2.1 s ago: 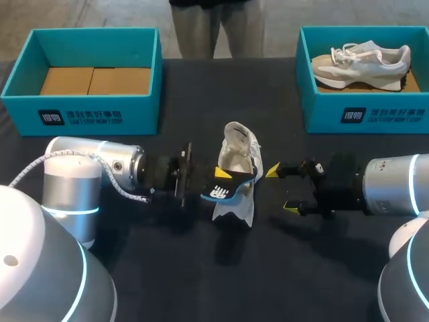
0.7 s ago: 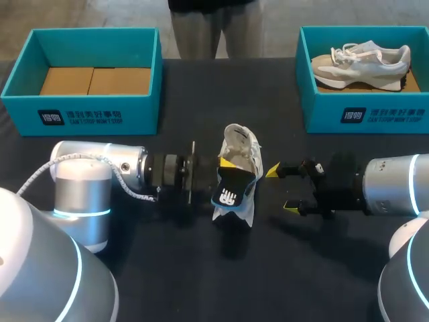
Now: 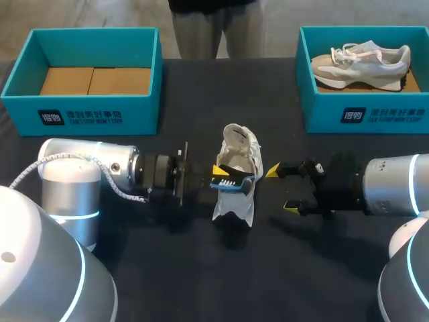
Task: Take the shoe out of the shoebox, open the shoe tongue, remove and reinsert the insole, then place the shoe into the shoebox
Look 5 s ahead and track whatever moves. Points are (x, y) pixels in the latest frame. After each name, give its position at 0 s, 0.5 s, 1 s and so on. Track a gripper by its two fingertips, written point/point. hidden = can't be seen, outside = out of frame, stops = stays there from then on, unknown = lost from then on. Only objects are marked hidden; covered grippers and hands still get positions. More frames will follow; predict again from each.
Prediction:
black and blue insole: (233, 180) (234, 178) (234, 178) (235, 177) (236, 174) stops
robot's left gripper: (228, 176)/(228, 178) (230, 172)/(229, 173) (232, 171)/(231, 176) (231, 178)/(231, 180) (233, 175)/(233, 177) (236, 172)/(236, 176) (234, 176)/(234, 179) (233, 178)/(233, 180) (236, 171)/(234, 181) (231, 180)/(230, 182) (232, 176)/(232, 177)

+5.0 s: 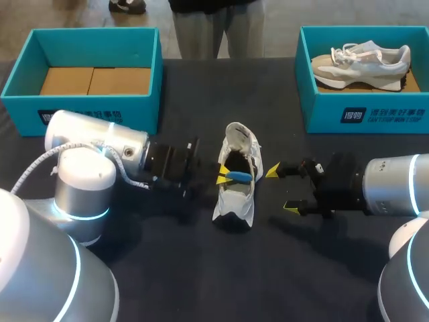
robot's left gripper: (232, 176)/(232, 177) (234, 173)/(231, 184) (231, 182)/(230, 183) (232, 176)/(232, 177) (232, 172)/(228, 186) (231, 184)/(230, 185) (231, 177)/(229, 184) (232, 166)/(228, 181) (226, 168)/(226, 168) stops
robot's right gripper: (268, 176)/(284, 203) (268, 176)/(284, 203) (268, 176)/(284, 203) (268, 176)/(284, 203) (268, 176)/(284, 203) (268, 176)/(284, 203) (268, 176)/(284, 203) (268, 176)/(284, 203) (268, 176)/(284, 203) (272, 176)/(289, 203) (286, 177)/(306, 203)

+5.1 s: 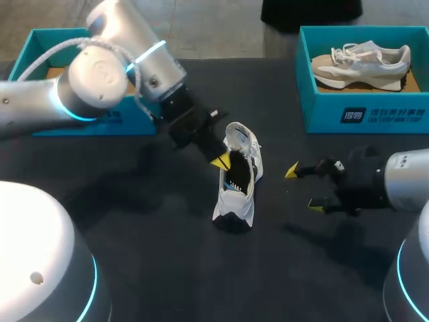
robot's left gripper: (228, 167)/(228, 167) (230, 169)/(229, 169) (232, 166)/(231, 166) (229, 168)/(228, 168) (227, 173)/(226, 173) (230, 182)/(230, 182) (231, 191)/(231, 191) (234, 186)/(233, 186) (230, 185)/(230, 185) (235, 193)/(234, 193) (235, 192)/(235, 192)
robot's right gripper: (288, 176)/(309, 202) (300, 174)/(325, 198) (310, 172)/(337, 197) stops

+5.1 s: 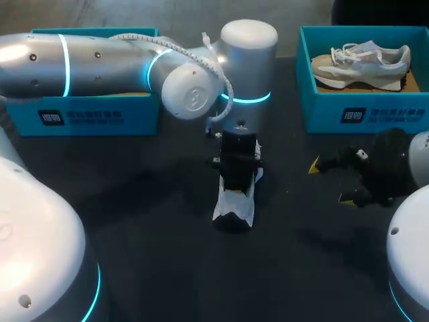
robot's left gripper: (233, 195)/(233, 195) (233, 201)/(233, 201) (233, 203)/(233, 203) (235, 204)/(235, 204) (238, 176)/(238, 176) (237, 165)/(236, 165) (247, 163)/(227, 163) (252, 162)/(217, 161) (251, 143)/(216, 141) (249, 120)/(217, 118) (242, 120)/(227, 119)

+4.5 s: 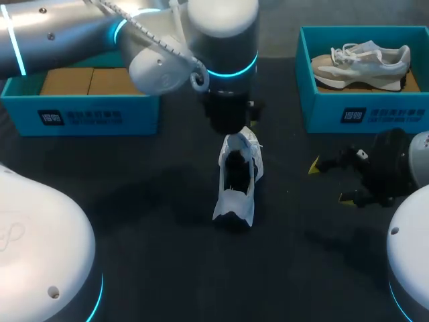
robot's left gripper: (249, 120)/(217, 118) (242, 120)/(227, 119) (247, 136)/(235, 134) (238, 153)/(226, 152) (240, 144)/(228, 143) (238, 159)/(227, 158) (240, 153)/(231, 155) (246, 145)/(217, 163) (245, 143)/(216, 163) (237, 150)/(221, 181) (227, 174)/(222, 203)

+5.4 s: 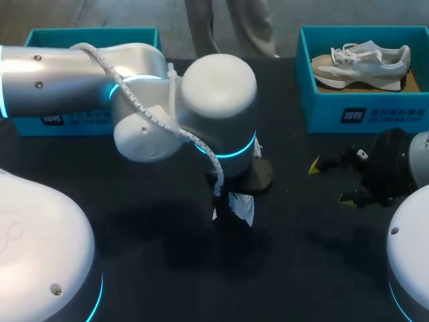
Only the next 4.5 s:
white sneaker: (237, 176) (237, 176) (238, 175) (241, 171) (241, 160) (239, 142) (235, 127) (232, 118) (228, 113) (204, 101)
robot's left gripper: (231, 186)/(226, 212) (233, 195)/(229, 220) (234, 203)/(231, 222) (236, 217)/(235, 222) (237, 203)/(237, 209) (237, 185)/(237, 190) (234, 168)/(234, 174) (233, 162)/(233, 168) (232, 161)/(232, 166) (197, 142)/(197, 147)

